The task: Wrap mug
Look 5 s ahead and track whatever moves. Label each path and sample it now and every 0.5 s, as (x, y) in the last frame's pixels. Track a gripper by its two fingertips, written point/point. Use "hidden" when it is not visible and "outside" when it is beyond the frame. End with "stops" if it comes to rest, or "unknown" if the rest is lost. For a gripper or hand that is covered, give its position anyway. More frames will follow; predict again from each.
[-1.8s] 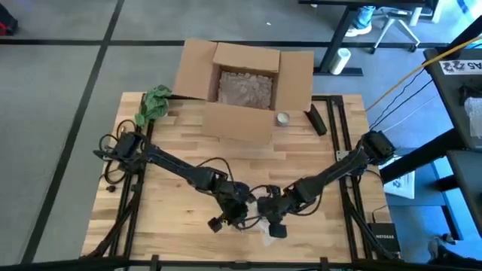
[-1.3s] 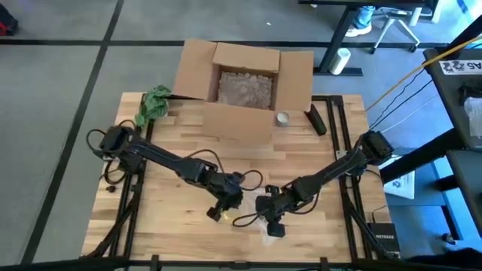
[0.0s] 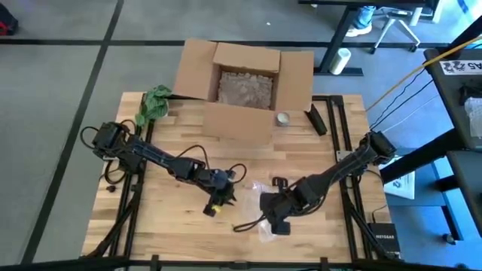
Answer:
left gripper: (233, 205)/(236, 201) (236, 205)/(239, 200) (235, 206)/(238, 201) (235, 206)/(237, 202) (235, 206)/(238, 202) (238, 205)/(240, 201) (244, 193)/(247, 187) (249, 200)/(255, 192) (251, 218)/(258, 212) (254, 213)/(260, 206) (246, 196)/(251, 188)

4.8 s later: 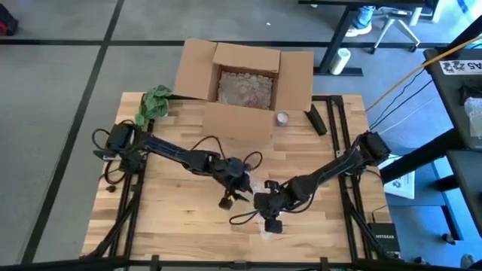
left gripper: (249, 202)/(255, 195) (243, 190)/(247, 182) (246, 193)/(249, 187) (251, 199)/(253, 195) (255, 208)/(257, 205) (255, 213)/(257, 210) (255, 215)/(257, 212) (255, 212)/(257, 209) (255, 210)/(257, 207) (255, 209)/(257, 206) (251, 212)/(254, 209)
right gripper: (263, 209)/(264, 202) (263, 209)/(264, 202) (263, 209)/(264, 202) (263, 209)/(264, 202) (262, 210)/(263, 202) (259, 210)/(260, 198) (257, 209)/(257, 195) (252, 212)/(251, 199) (250, 212)/(248, 202) (253, 212)/(252, 204) (260, 210)/(260, 204)

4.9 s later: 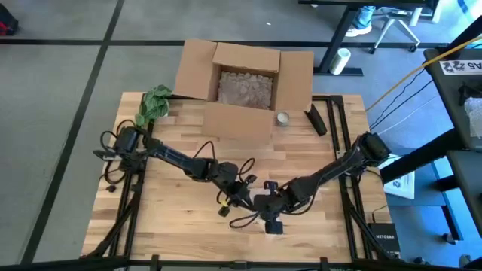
left gripper: (254, 212)/(256, 209) (242, 215)/(244, 212) (245, 198)/(247, 195) (250, 207)/(252, 204) (251, 208)/(253, 205) (251, 211)/(253, 208) (251, 215)/(253, 212) stops

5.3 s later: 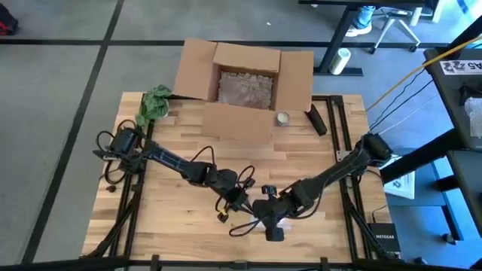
clear bubble wrap: (270, 215) (270, 214) (270, 213) (271, 211) (274, 209) (275, 207) (274, 205) (272, 202) (270, 200) stops
left gripper: (252, 215)/(255, 212) (251, 214)/(254, 211) (247, 213)/(249, 210) (241, 213)/(244, 210) (236, 213)/(240, 210) (236, 213)/(240, 210) (237, 213)/(240, 210) (237, 213)/(240, 210) (227, 215)/(230, 212) (222, 224)/(226, 221) (228, 228)/(231, 225)
right gripper: (254, 215)/(252, 205) (258, 213)/(257, 207) (260, 212)/(259, 207) (263, 209)/(262, 204) (266, 206)/(266, 201) (267, 204)/(267, 199) (267, 202)/(267, 197) (265, 199)/(265, 193) stops

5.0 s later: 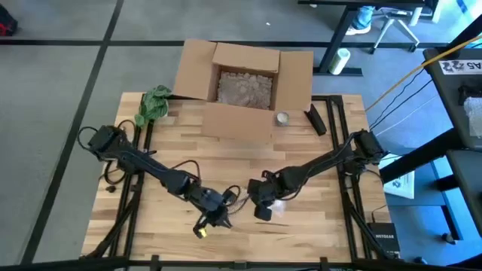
clear bubble wrap: (269, 200) (264, 193) (266, 193) (266, 192) (265, 189) (265, 188) (266, 189) (265, 187) stops
left gripper: (229, 229)/(232, 226) (217, 217)/(220, 214) stops
right gripper: (263, 198)/(263, 193) (258, 188)/(258, 183) (259, 191)/(259, 186) (260, 189)/(260, 184) (257, 185)/(258, 176) (255, 182)/(257, 171) (257, 189)/(258, 179) (258, 186)/(259, 179) (259, 183)/(262, 175) stops

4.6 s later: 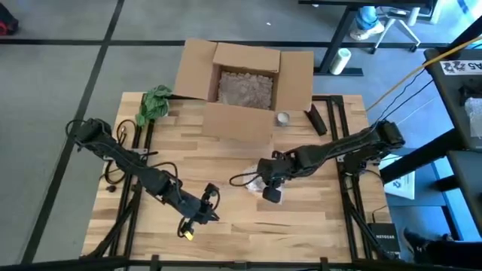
right gripper: (261, 180)/(264, 169) (259, 183)/(262, 174) (258, 186)/(258, 180) (257, 184)/(258, 178) (256, 185)/(256, 179) (255, 186)/(255, 180) (253, 187)/(254, 180) stops

